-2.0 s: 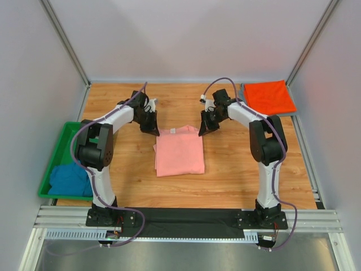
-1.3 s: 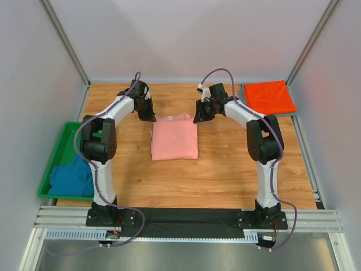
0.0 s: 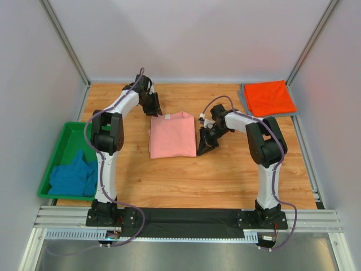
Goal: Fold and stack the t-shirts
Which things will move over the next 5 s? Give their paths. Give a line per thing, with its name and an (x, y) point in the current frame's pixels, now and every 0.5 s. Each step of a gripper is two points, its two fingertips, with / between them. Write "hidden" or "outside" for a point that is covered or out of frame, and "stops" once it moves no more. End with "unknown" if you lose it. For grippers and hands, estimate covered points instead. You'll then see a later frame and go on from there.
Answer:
pink t-shirt: (173, 135) (173, 136) (174, 136) (175, 135) (175, 136) (175, 137) (182, 135) (190, 135) stops
robot's left gripper: (158, 115)/(162, 114) (155, 118)/(160, 116) (152, 130)/(157, 129) (150, 139)/(156, 137) (153, 141)/(154, 141) (154, 141)/(154, 141) (152, 128)/(155, 127) (157, 132)/(161, 131) (169, 119)/(172, 118) (177, 122)/(179, 120) (173, 117)/(176, 115)
robot's right gripper: (197, 154)/(198, 155) (180, 135)/(181, 136) (181, 139)/(185, 140) (192, 125)/(201, 127) (187, 129)/(193, 130) (185, 133)/(189, 134) (197, 132)/(197, 132) (206, 129)/(212, 130) (208, 122)/(211, 123) (208, 118)/(212, 119) (204, 114)/(211, 116)

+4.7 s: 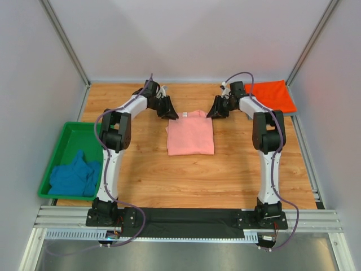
pink t-shirt: (190, 133) (190, 133) (190, 133) (190, 133) (198, 130) (222, 125) (251, 106) (267, 89) stops
robot's left gripper: (176, 118)/(178, 117) (172, 112)/(175, 111) (167, 117)/(170, 116) (163, 132)/(166, 131) (162, 135)/(165, 134) (165, 135)/(167, 134) (169, 136)/(172, 135) (174, 143)/(176, 142) (178, 140)/(181, 139) stops
robot's right gripper: (208, 117)/(211, 118) (204, 113)/(211, 116) (203, 120)/(211, 123) (200, 124)/(205, 125) (210, 119)/(210, 119) (233, 114)/(233, 114) (258, 89)/(258, 89) (282, 75)/(282, 75) (276, 79)/(286, 78) (263, 81)/(270, 85) (257, 98)/(261, 106)

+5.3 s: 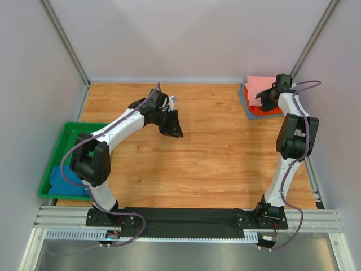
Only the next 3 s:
robot's left gripper: (180, 137)/(183, 136) (179, 136)/(182, 135) (179, 135)/(182, 135) (178, 137)/(181, 137) (176, 137)/(179, 136) (169, 130)/(173, 129) (150, 132)/(164, 131)
robot's right gripper: (257, 99)/(260, 107) (258, 103)/(260, 108) (261, 104)/(261, 104) (260, 110)/(262, 114) (255, 111)/(259, 117) (254, 106)/(269, 119) (249, 129)/(266, 138)

